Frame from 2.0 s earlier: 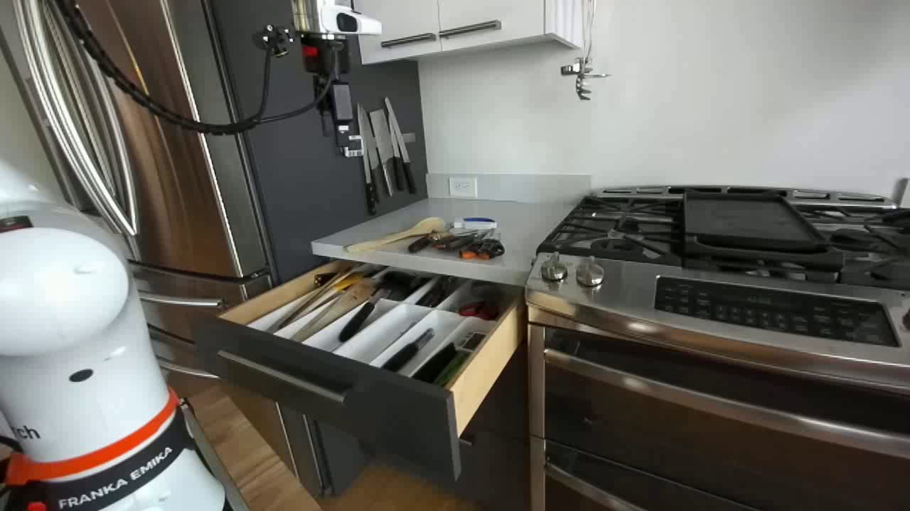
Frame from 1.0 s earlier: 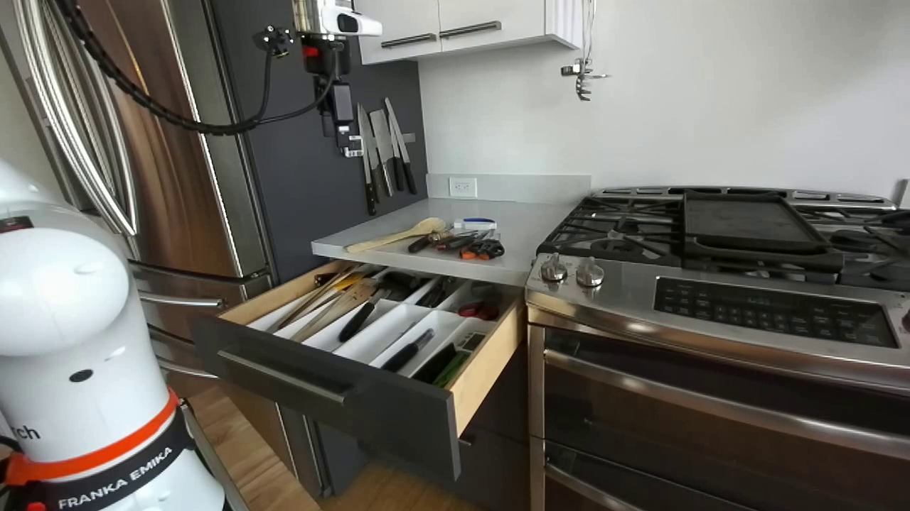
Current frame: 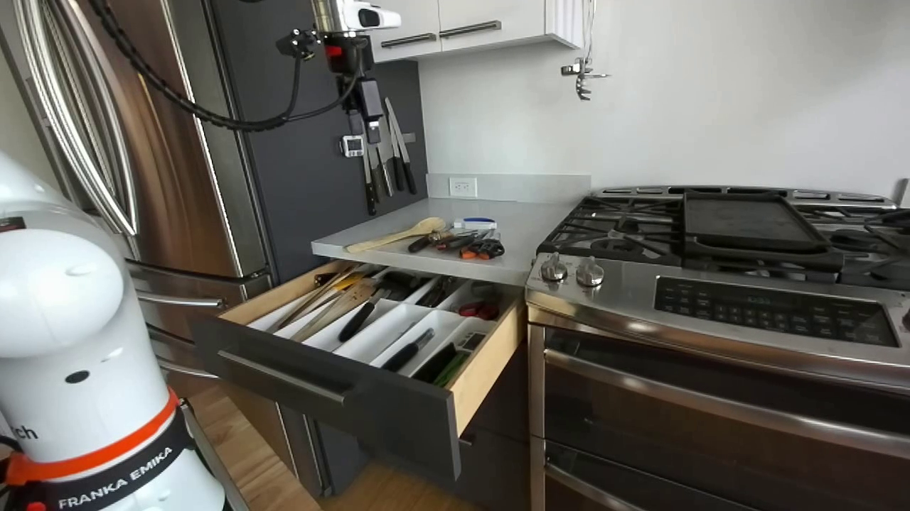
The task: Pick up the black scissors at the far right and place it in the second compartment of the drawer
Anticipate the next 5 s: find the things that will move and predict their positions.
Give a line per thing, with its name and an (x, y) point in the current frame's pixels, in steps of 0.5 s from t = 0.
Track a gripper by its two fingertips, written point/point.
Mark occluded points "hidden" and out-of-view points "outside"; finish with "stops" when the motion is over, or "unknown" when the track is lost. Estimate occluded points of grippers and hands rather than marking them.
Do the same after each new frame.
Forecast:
gripper: (377, 143)/(361, 136) (444, 149)/(416, 153) (475, 170)/(446, 175) (476, 169)/(447, 174) (483, 174)/(452, 178) (493, 188)/(460, 188) (496, 208)/(462, 206) (501, 226)/(467, 223) (494, 239)/(475, 236) (493, 245)/(479, 242) (495, 249)/(478, 246)

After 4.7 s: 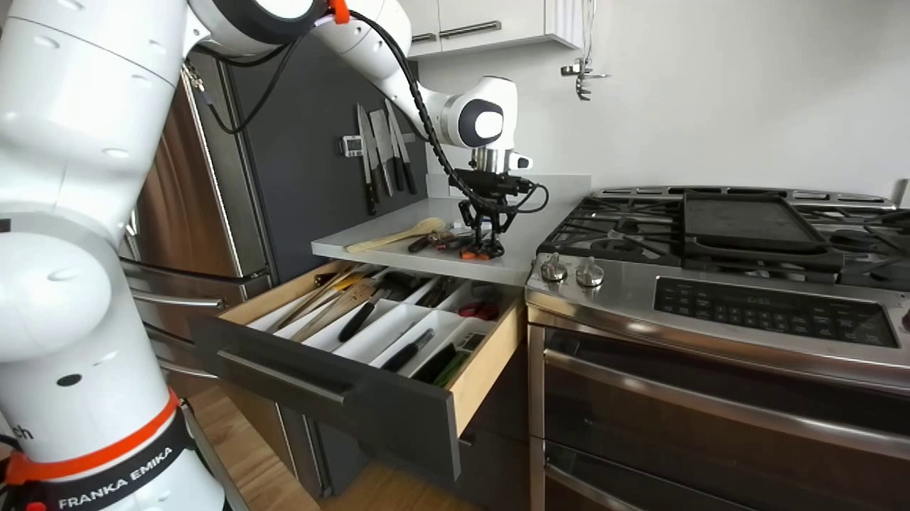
black scissors: (488, 246) (488, 246) (488, 246) (474, 244) (458, 243) (443, 242) (434, 248) (413, 277) (413, 313) (420, 326) (422, 328)
gripper: (494, 246)/(480, 244) (496, 251)/(477, 247) (493, 253)/(481, 250) (492, 238)/(480, 236) (463, 230)/(450, 227) (444, 253)/(428, 250) (438, 257)/(422, 255) (417, 283)/(401, 278) (403, 330)/(390, 324) (412, 333)/(400, 326) (418, 336)/(406, 331)

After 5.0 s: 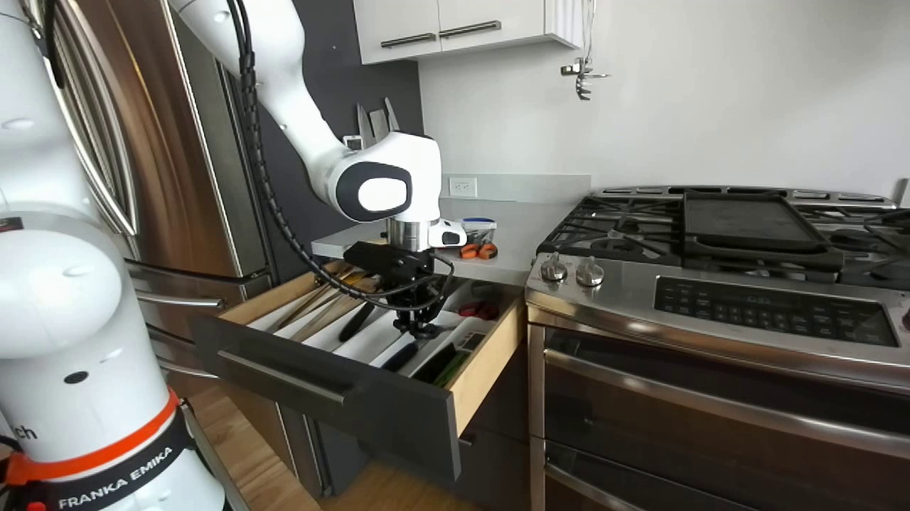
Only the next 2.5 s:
dark gray utensil drawer: (370, 345) (378, 338) (386, 331) stops
gripper: (418, 336)/(406, 331) (424, 342)/(411, 338) (433, 330)/(410, 324) (440, 323)/(402, 315) (417, 280)/(374, 270) (414, 281)/(368, 270)

